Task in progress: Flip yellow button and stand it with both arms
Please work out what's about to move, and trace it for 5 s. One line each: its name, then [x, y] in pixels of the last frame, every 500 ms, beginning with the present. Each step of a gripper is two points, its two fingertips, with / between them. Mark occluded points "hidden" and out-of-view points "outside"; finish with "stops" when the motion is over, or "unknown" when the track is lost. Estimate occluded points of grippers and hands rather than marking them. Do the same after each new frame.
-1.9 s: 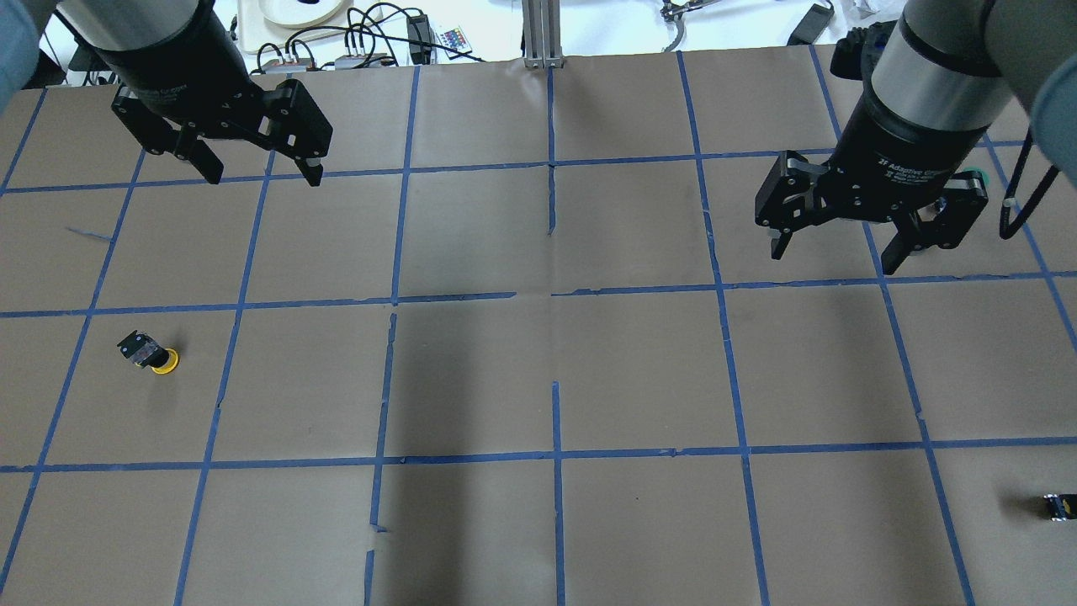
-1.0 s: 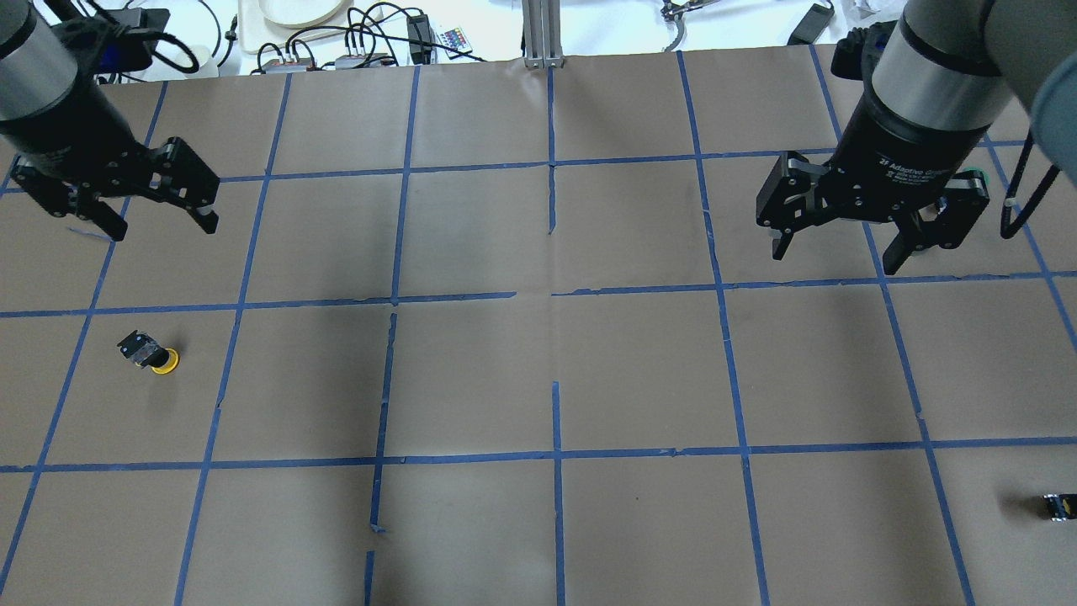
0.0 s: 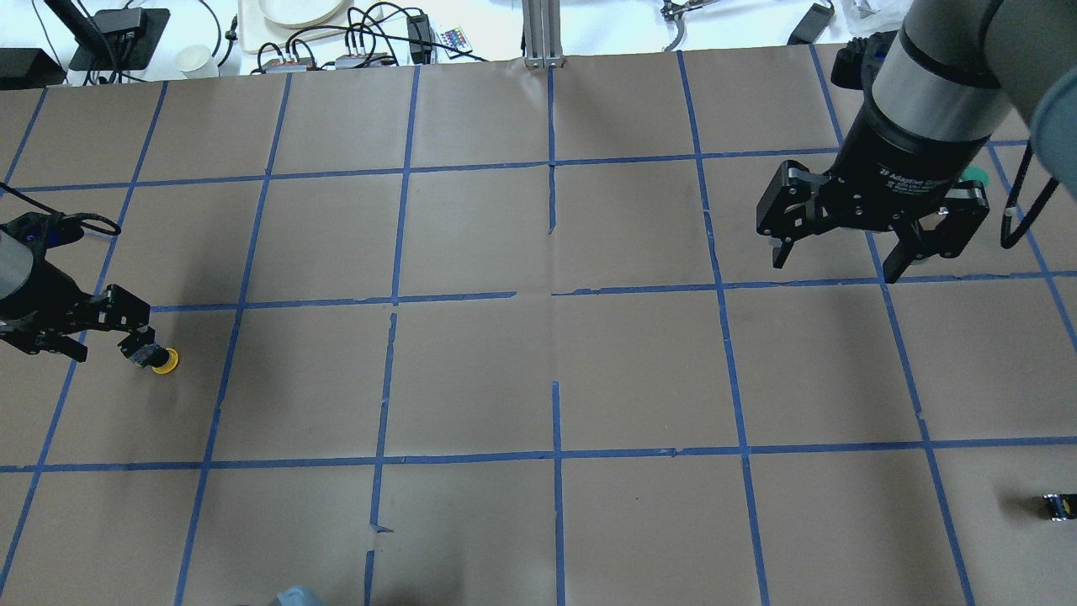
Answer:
yellow push button with black base: [148, 353] [148, 353] [148, 353] [148, 353] [148, 353] [146, 350] [150, 331] [193, 275] [262, 219] [332, 169] [367, 147]
robot's left gripper: [88, 356]/[152, 339] [101, 365]/[161, 351] [108, 362]/[166, 348] [113, 356]/[168, 343] [121, 358]/[167, 347] [130, 357]/[160, 350] [122, 339]/[153, 333] [169, 276]/[196, 269] [252, 234]/[267, 209] [337, 183]/[340, 137] [369, 163]/[367, 125]
robot's right gripper: [792, 266]/[898, 281] [790, 268]/[895, 283] [790, 268]/[895, 284] [790, 268]/[895, 283] [797, 263]/[903, 279] [798, 265]/[904, 284] [797, 265]/[904, 285] [745, 262]/[840, 314] [700, 223]/[762, 316] [680, 145]/[713, 248] [678, 81]/[691, 180]

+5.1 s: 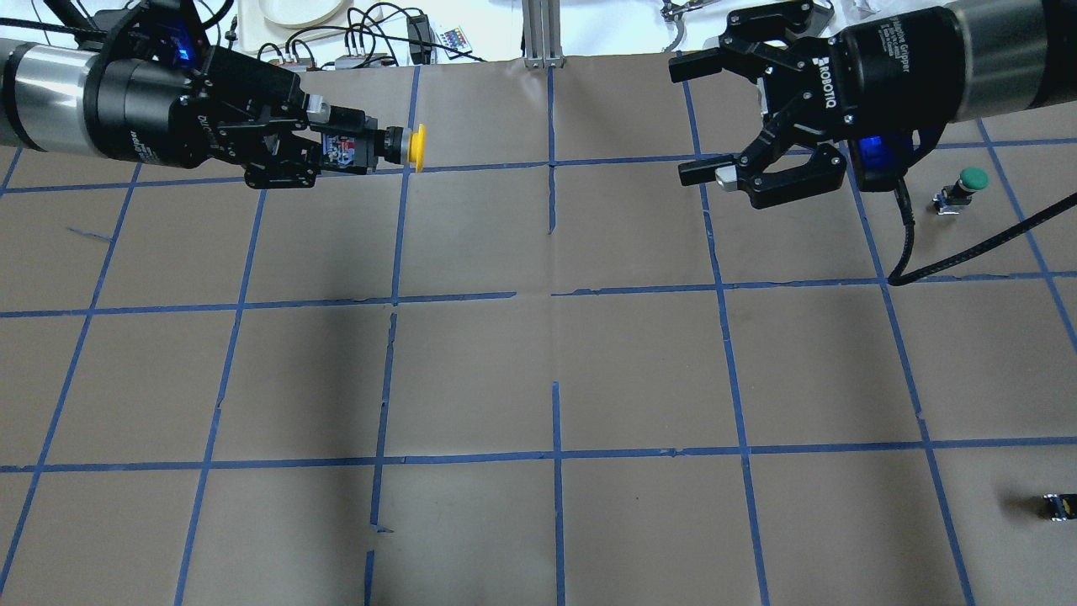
yellow push button with black base: [370, 146] [387, 125] [398, 71] [416, 70] [436, 83] [451, 90] [463, 92] [468, 94] [469, 93] [472, 90] [476, 84]
robot's left gripper: [371, 161]/[368, 126] [387, 141]/[380, 112] [403, 81]/[395, 50] [405, 73]/[397, 43] [432, 95]/[425, 61] [459, 104]/[454, 71] [469, 107]/[464, 74] [471, 113]/[466, 80] [472, 112]/[467, 79] [472, 113]/[467, 80] [466, 123]/[457, 71]
robot's right gripper: [674, 77]/[683, 175] [635, 71]/[636, 166] [568, 90]/[571, 186] [546, 58]/[545, 154] [501, 44]/[500, 129] [496, 38]/[493, 118] [493, 34]/[489, 119] [498, 52]/[494, 131] [492, 70]/[488, 123] [489, 75]/[486, 111] [492, 71]/[489, 107]

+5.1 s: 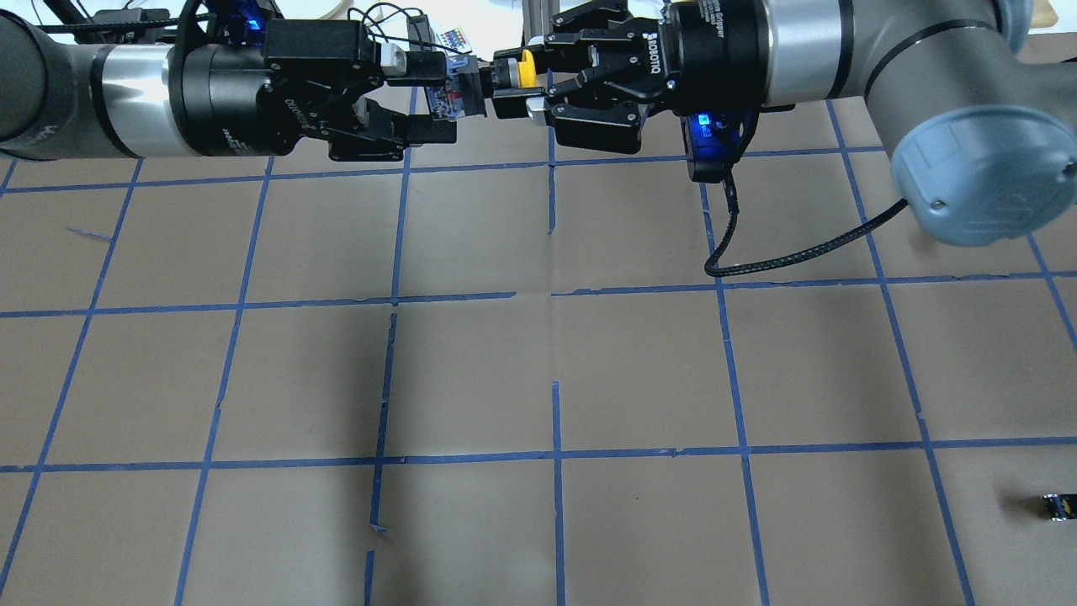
yellow push button with black base: [478, 82] [542, 43] [591, 123] [638, 217] [712, 286] [825, 320] [911, 335] [966, 329] [1007, 322] [1005, 318] [1012, 324]
robot's left gripper: [463, 124]/[453, 69] [442, 116]/[427, 33] [423, 105]/[426, 24] [358, 158]/[394, 118] [320, 163]/[377, 158] [270, 173]/[354, 177] [210, 208]/[301, 208] [238, 216]/[326, 213] [257, 195]/[345, 195] [256, 193]/[343, 194] [245, 193]/[332, 193]
robot's right gripper: [497, 68]/[494, 104] [562, 26]/[558, 63] [602, 110]/[604, 158] [631, 191]/[646, 233] [715, 298]/[747, 317] [823, 338]/[855, 332] [919, 342]/[937, 321] [990, 341]/[998, 315] [1033, 342]/[1034, 316] [1027, 336]/[1025, 311] [1047, 343]/[1043, 317]

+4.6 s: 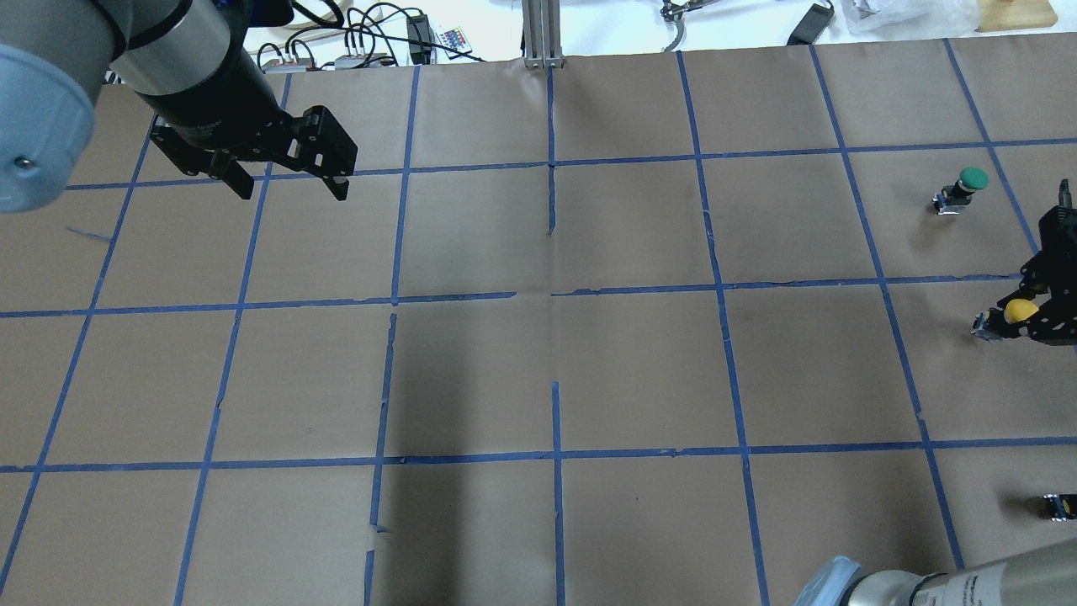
yellow push button with black base: [1005, 318] [1013, 325] [1014, 332] [1011, 339] stops
robot's right gripper: [1029, 338]/[1027, 312] [1047, 344]/[1043, 318] [1041, 352]/[1036, 327] [1044, 360]/[1035, 320] [1057, 357]/[1047, 304] [1068, 333]/outside [1001, 299]/[1067, 272] [900, 274]/[999, 282] [807, 253]/[914, 276] [787, 274]/[893, 300] [818, 281]/[928, 302]

